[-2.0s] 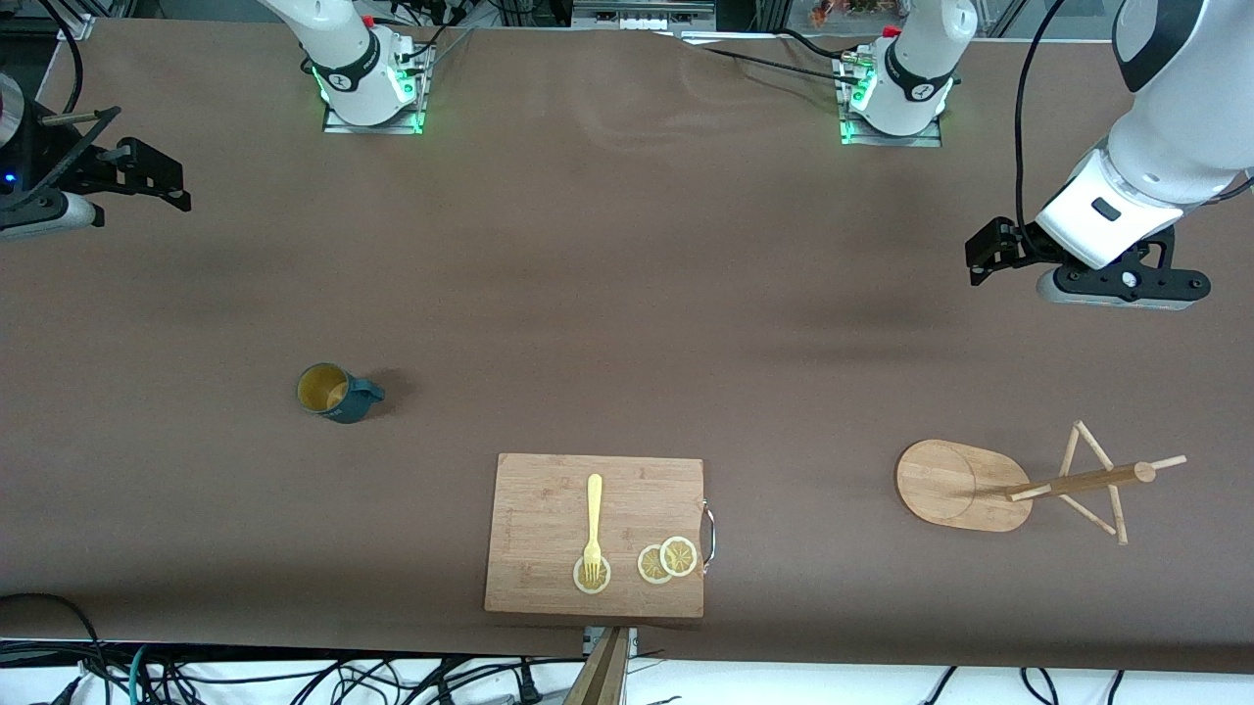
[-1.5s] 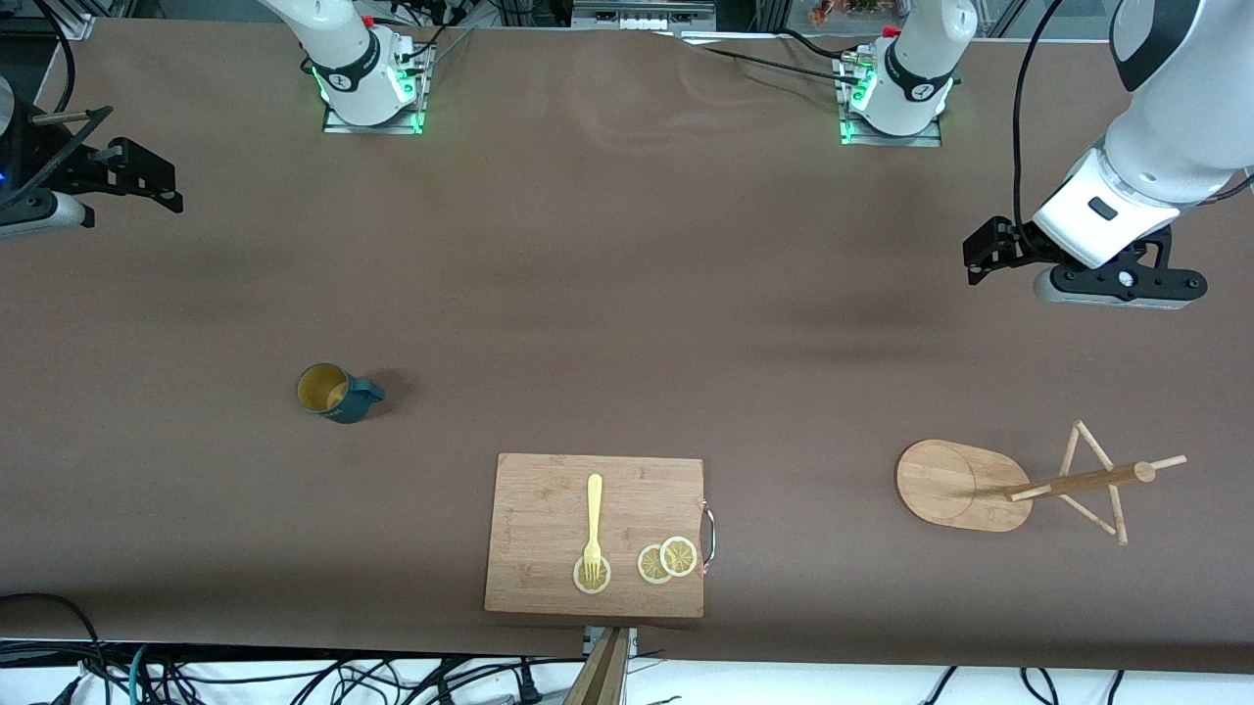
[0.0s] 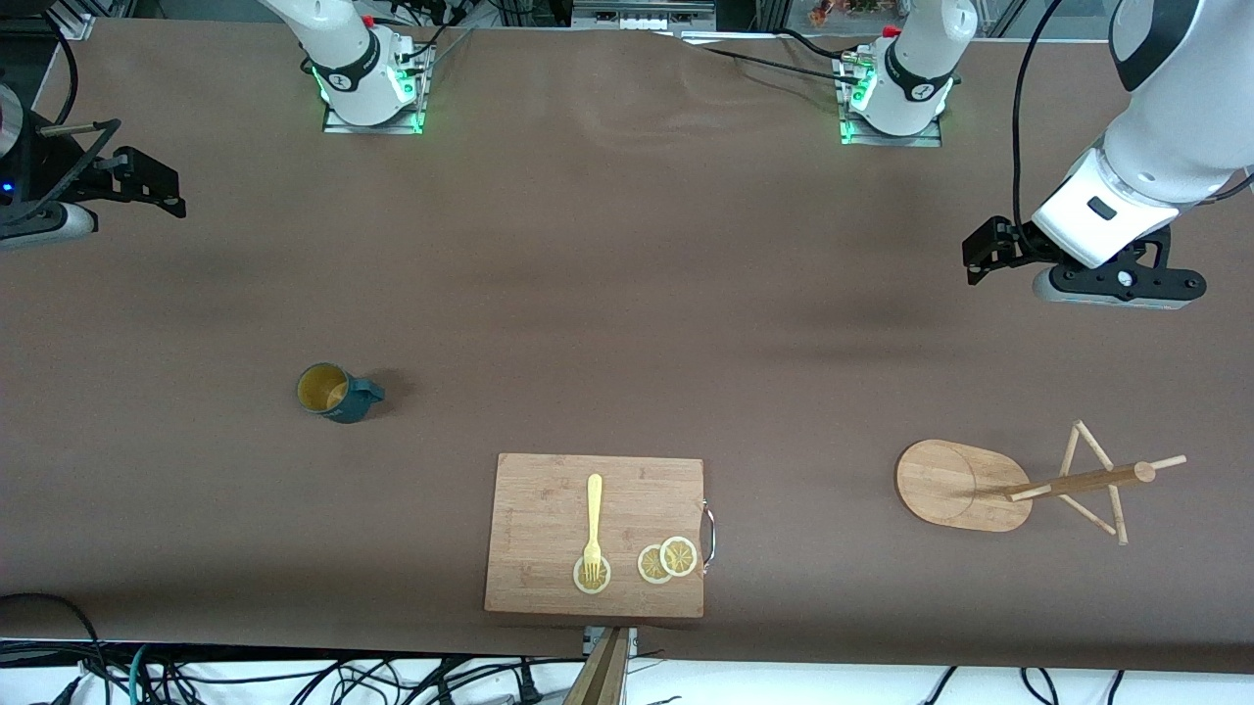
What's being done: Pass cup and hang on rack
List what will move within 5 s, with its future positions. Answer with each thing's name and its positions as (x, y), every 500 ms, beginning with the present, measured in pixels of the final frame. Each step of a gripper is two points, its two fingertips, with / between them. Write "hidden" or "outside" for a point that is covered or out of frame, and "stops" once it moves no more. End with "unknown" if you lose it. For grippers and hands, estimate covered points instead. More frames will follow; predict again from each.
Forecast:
teal mug with yellow interior: (339, 394) (339, 394) (339, 394) (339, 394) (339, 394) (357, 388) (466, 370) (598, 341) (661, 324) (693, 317) (694, 317)
robot's right gripper: (99, 224)/(180, 211) (171, 295)/(240, 284) (246, 352)/(302, 344) (251, 385)/(302, 378) (282, 400)/(313, 396) (324, 391)/(326, 390) (432, 375)/(435, 375) (601, 335)/(603, 335) (658, 316)/(660, 316) (660, 314)/(676, 314) (653, 296)/(690, 297)

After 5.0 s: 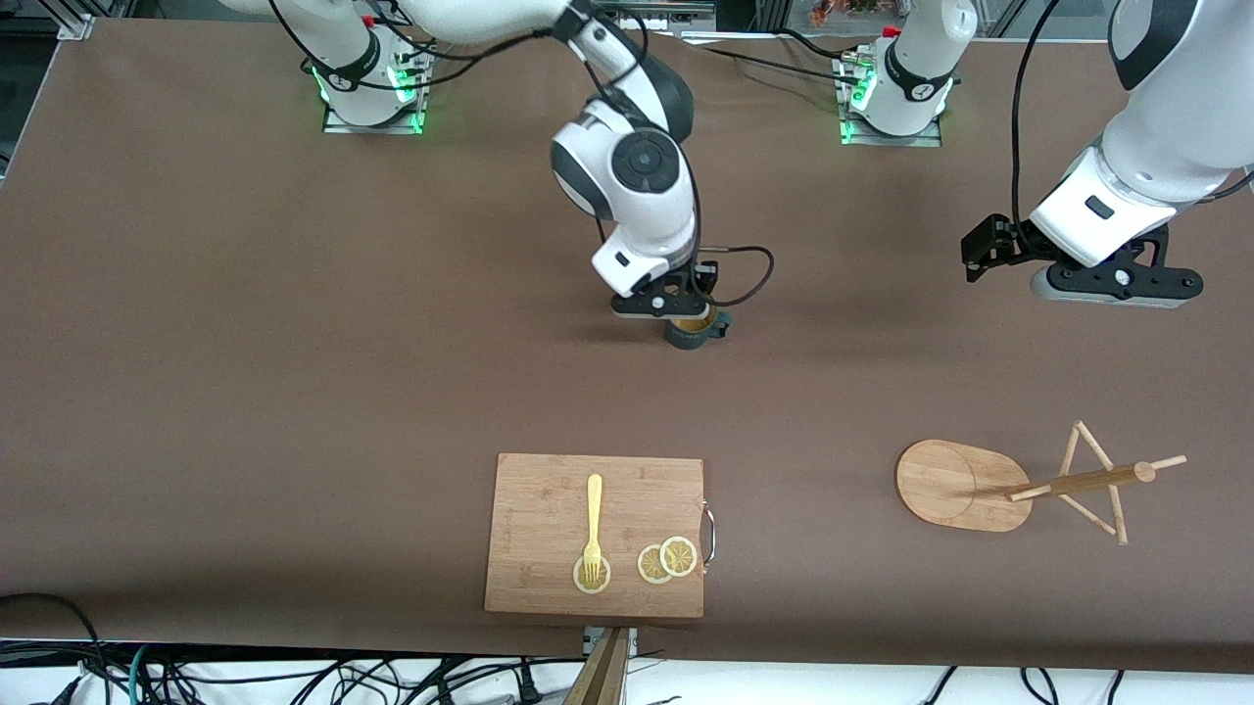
teal mug with yellow interior: (694, 317) (694, 317) (694, 317) (694, 317) (694, 317) (694, 317) (694, 317) (693, 318) (692, 320) (704, 323) (764, 334)
robot's left gripper: (971, 274)/(1050, 280) (948, 257)/(1024, 265) (860, 219)/(925, 247) (850, 248)/(894, 295) (829, 290)/(849, 344) (782, 298)/(790, 353) (743, 290)/(744, 342) (731, 296)/(733, 345) (716, 308)/(717, 333) (716, 326)/(716, 337) (757, 350)/(759, 362)
robot's right gripper: (653, 297)/(691, 298) (458, 302)/(525, 314) (220, 281)/(289, 288) (136, 211)/(207, 214) (131, 210)/(204, 213) (134, 211)/(207, 213) (129, 210)/(203, 214) (120, 210)/(195, 214) (89, 208)/(166, 215) stops

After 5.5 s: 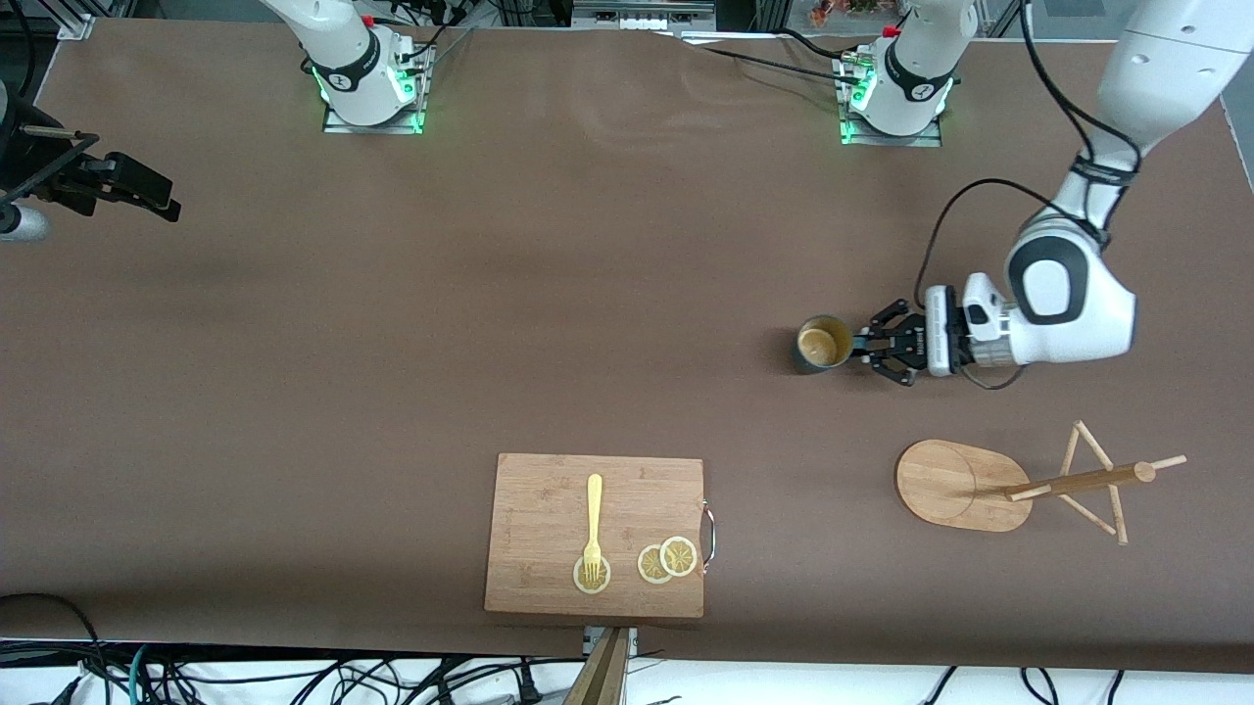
teal mug with yellow interior: (825, 345) (877, 335) (925, 333) (987, 329) (1010, 328) (1026, 326) (1042, 339) (1058, 366) (1073, 395) (1085, 411) (1091, 417)
robot's left gripper: (843, 344)/(843, 356) (898, 330)/(899, 342) (948, 323)/(949, 335) (1015, 314)/(1017, 326) (1037, 296)/(1041, 303) (1039, 292)/(1046, 295) (1065, 311)/(1076, 311) (1080, 342)/(1088, 341) (1096, 371)/(1097, 367) (1112, 387)/(1109, 382) (1117, 393)/(1113, 388)

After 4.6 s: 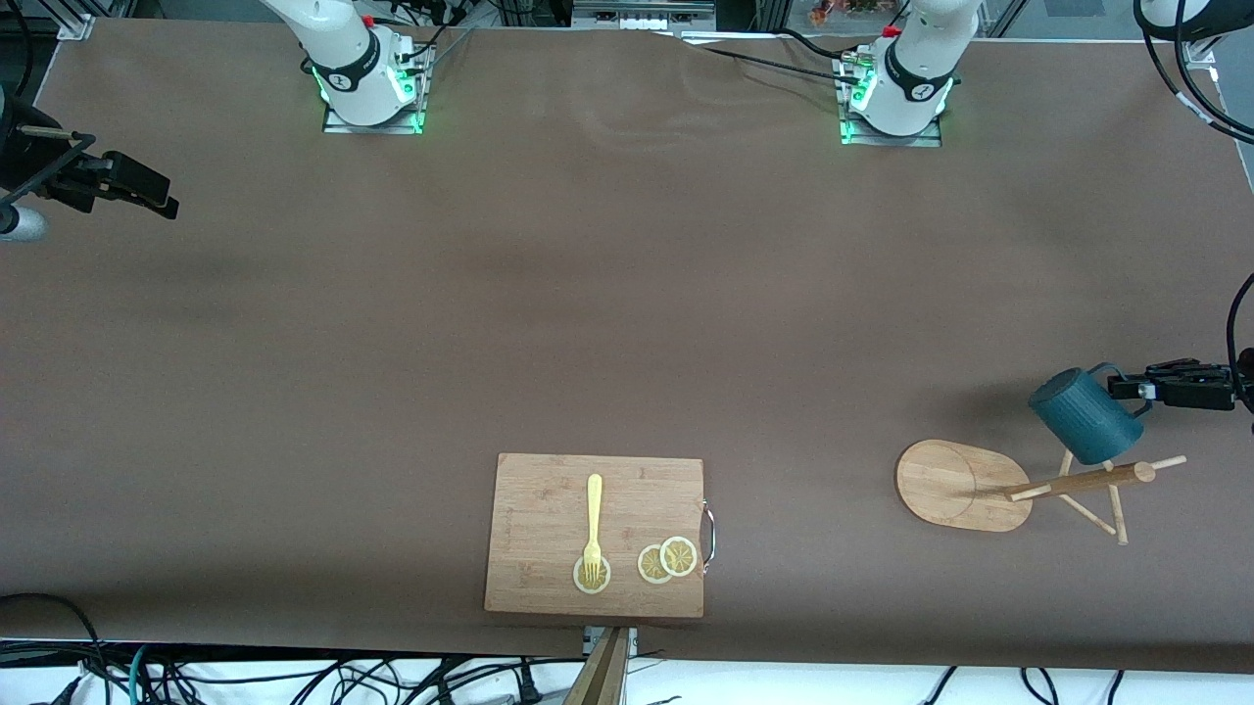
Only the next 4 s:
teal mug with yellow interior: (1087, 415) (1091, 419) (1088, 426) (1073, 431) (1070, 434) stops
robot's left gripper: (1113, 389)/(1109, 384) (1122, 395)/(1117, 390) (1129, 398)/(1118, 389) (1144, 388)/(1128, 371) (1115, 364)/(1151, 359) (1075, 349)/(1145, 355) (984, 341)/(1060, 354) (981, 297)/(1061, 309) (1000, 278)/(1083, 287)

